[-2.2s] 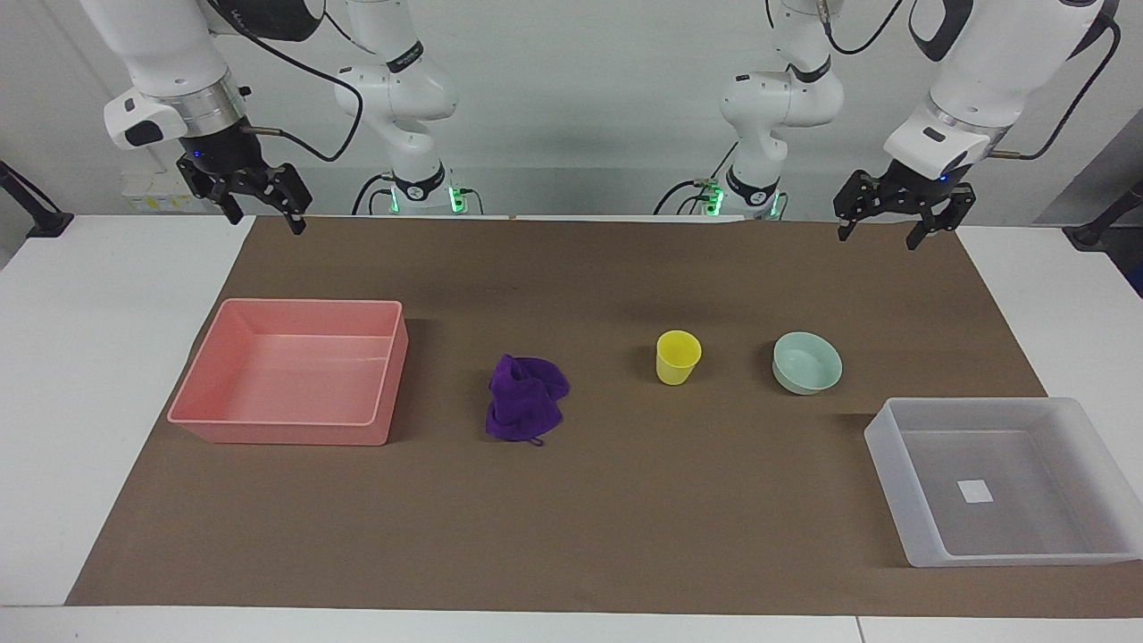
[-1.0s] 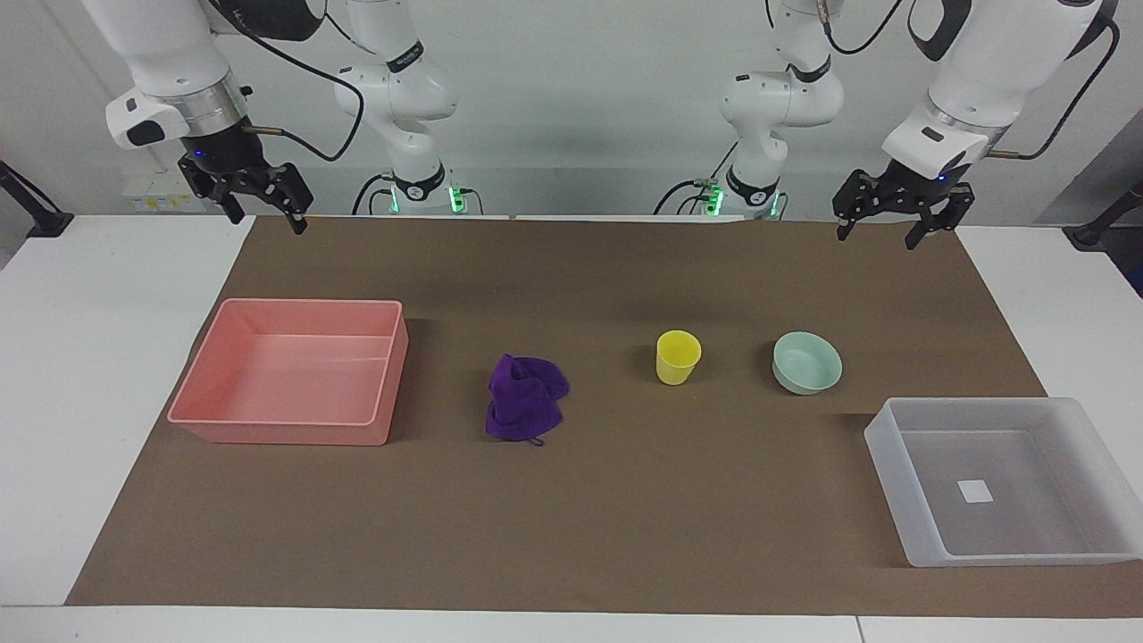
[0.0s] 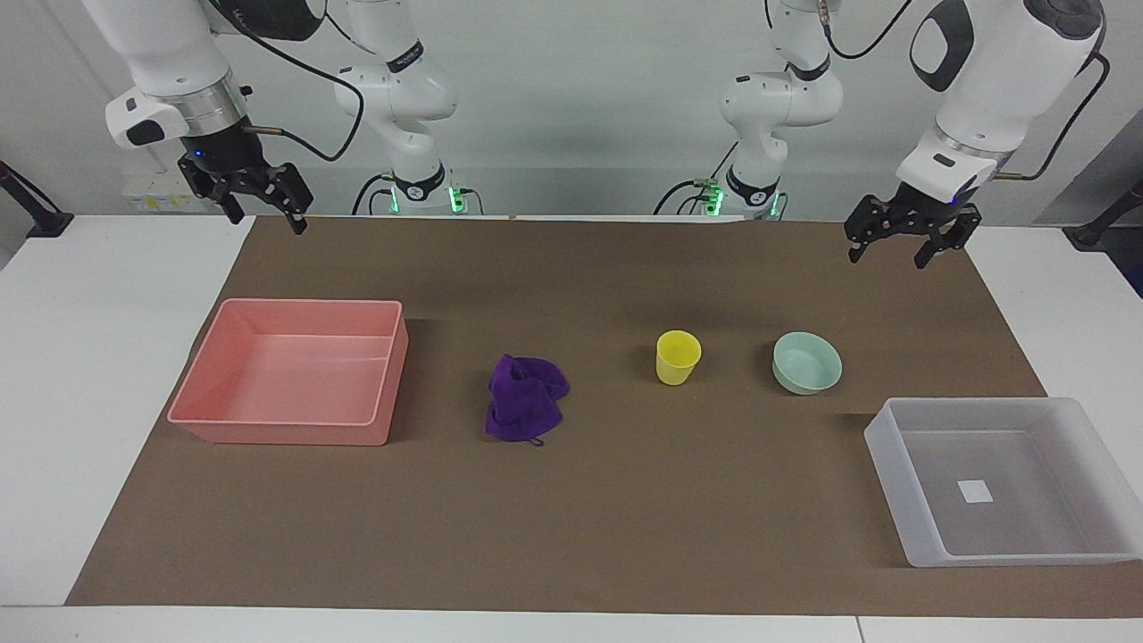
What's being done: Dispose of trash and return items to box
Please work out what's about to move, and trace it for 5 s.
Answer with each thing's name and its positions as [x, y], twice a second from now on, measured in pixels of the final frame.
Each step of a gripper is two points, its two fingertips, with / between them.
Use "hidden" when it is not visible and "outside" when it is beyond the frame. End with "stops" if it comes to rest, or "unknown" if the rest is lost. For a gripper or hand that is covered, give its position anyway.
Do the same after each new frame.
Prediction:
pale green bowl: [807, 363] [807, 363] [807, 363] [807, 363] [807, 363] [827, 364] [870, 366] [915, 385] [968, 412] [1004, 457] [997, 483]
robot's left gripper: [857, 259]/[918, 264] [849, 297]/[905, 300] [830, 335]/[881, 337] [817, 364]/[865, 365] [818, 373]/[847, 373] [839, 374]/[841, 374] [897, 363]/[898, 363] [957, 383]/[958, 382] [1007, 404]/[1009, 404] [1038, 446]/[1040, 446] [1030, 475]/[1031, 474]
robot's right gripper: [240, 219]/[299, 229] [240, 219]/[299, 229] [240, 219]/[299, 229] [240, 219]/[298, 229] [238, 219]/[296, 229] [238, 219]/[296, 229] [238, 219]/[296, 229] [240, 220]/[298, 230] [276, 239]/[337, 246] [371, 311]/[428, 320] [450, 378]/[504, 383]

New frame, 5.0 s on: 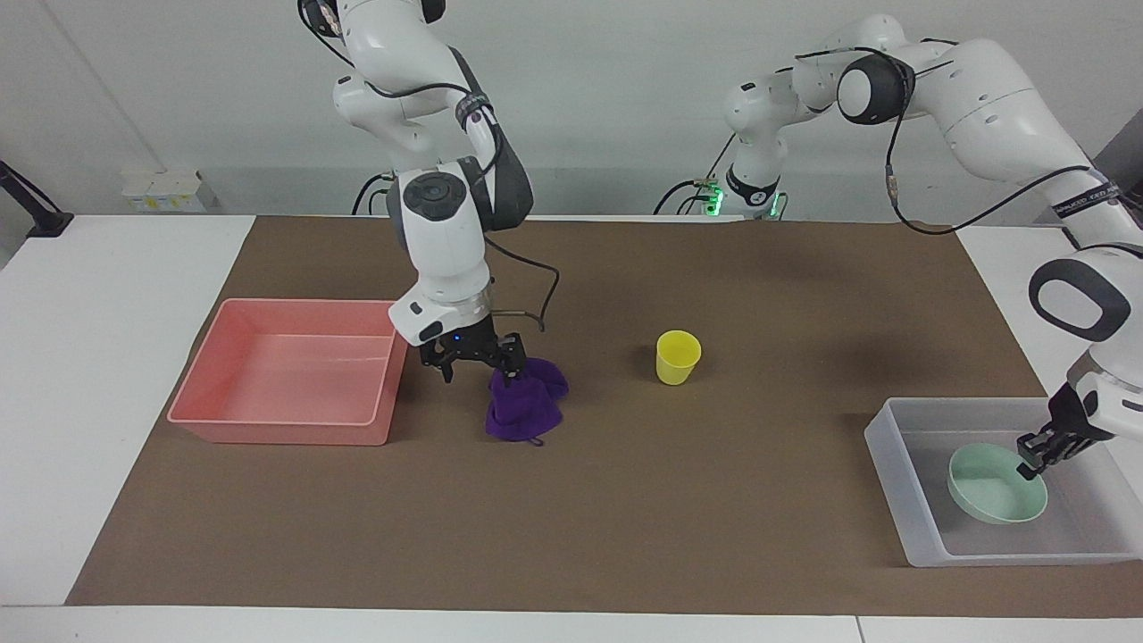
purple cloth: [525, 397] [525, 397] [525, 400] [502, 392] [416, 345] [310, 321] [255, 335] [284, 358] [301, 362] [312, 372] [316, 377]
yellow cup: [677, 357] [677, 357] [677, 357] [677, 357] [677, 357] [677, 357] [677, 357] [677, 357] [677, 357] [680, 360] [732, 367]
robot's left gripper: [1030, 475]/[1031, 475] [1013, 480]/[1014, 479] [1013, 472]/[1016, 471] [1022, 470]/[1039, 465] [961, 433]/[995, 432] [821, 391]/[871, 395] [725, 367]/[769, 369] [697, 360]/[738, 363] [686, 362]/[719, 364] [690, 362]/[692, 362] [745, 370]/[746, 370]
robot's right gripper: [452, 380]/[506, 384] [486, 402]/[537, 404] [494, 399]/[526, 400] [493, 384]/[497, 384] [416, 319]/[421, 319] [302, 295]/[306, 295] [255, 315]/[259, 316] [280, 345]/[284, 346] [296, 349]/[300, 349] [285, 353]/[317, 361] [263, 318]/[315, 329]

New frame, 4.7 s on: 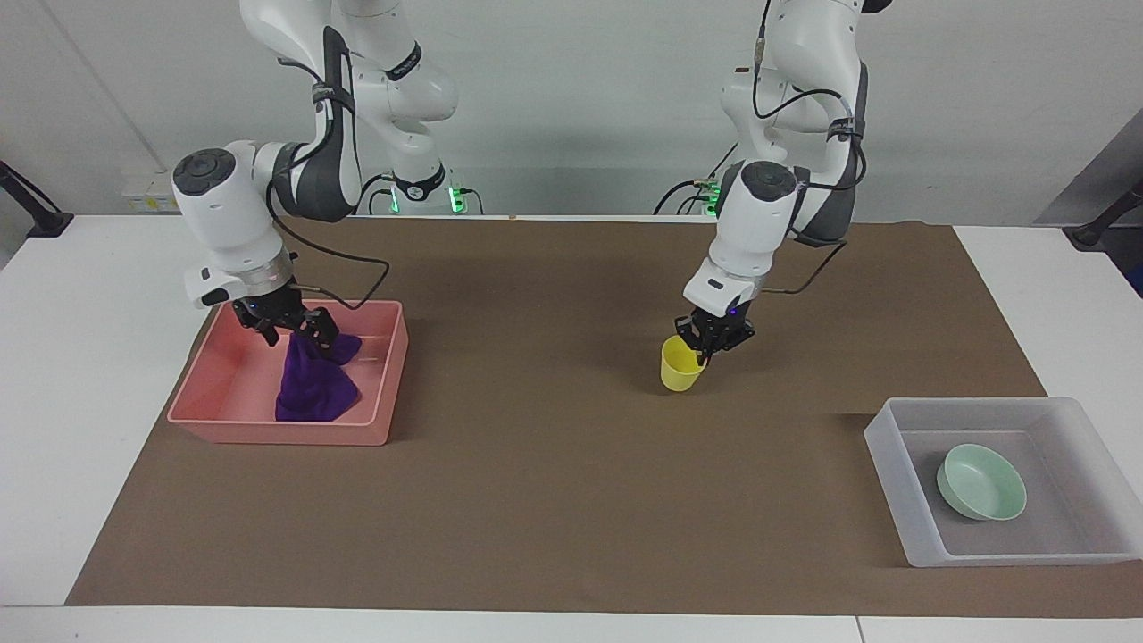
yellow cup: [682, 363] [775, 371] [887, 395] [995, 414] [1028, 450] [995, 468] stops
robot's left gripper: [701, 364]/[702, 365] [796, 371]/[798, 371] [913, 389]/[914, 389] [1024, 407]/[1025, 406] [1057, 442]/[1058, 442] [1021, 464]/[1022, 463] [1017, 472]/[1019, 471] [1009, 464]/[1036, 459] [988, 406]/[1053, 406] [883, 334]/[948, 340] [858, 276]/[924, 284]
robot's right gripper: [276, 343]/[324, 353] [251, 285]/[304, 296] [223, 213]/[281, 224] [248, 223]/[307, 232] [229, 200]/[290, 210] [238, 206]/[299, 215] stops

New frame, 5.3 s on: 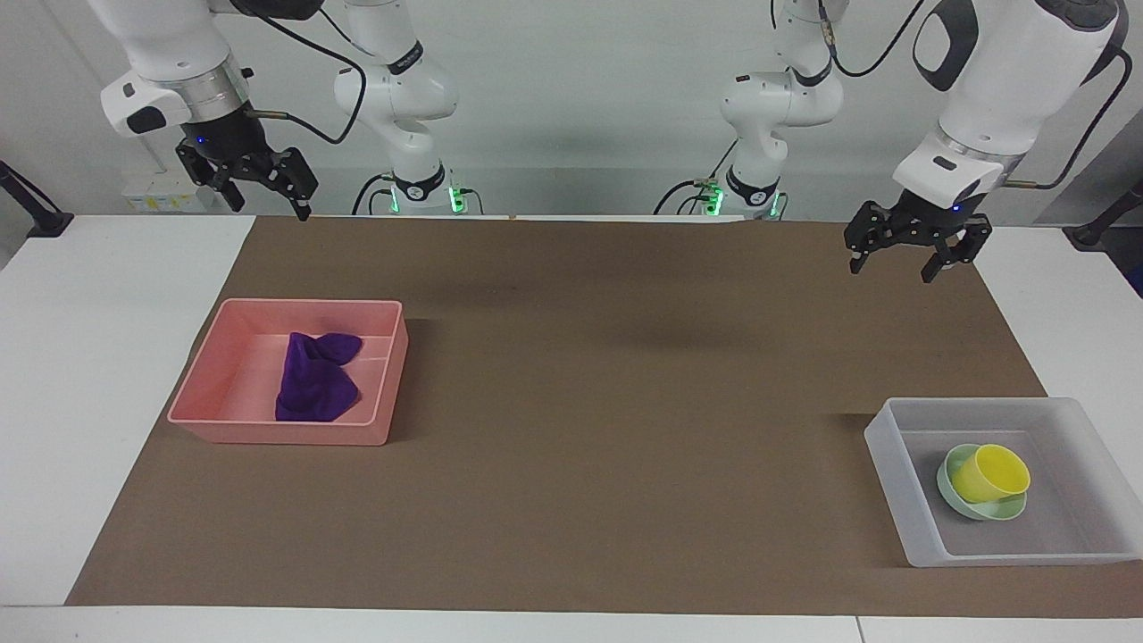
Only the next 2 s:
robot's left gripper: [859, 269]/[926, 276] [861, 272]/[927, 280] [867, 259]/[933, 266] [871, 241]/[936, 248] [867, 238]/[931, 245]

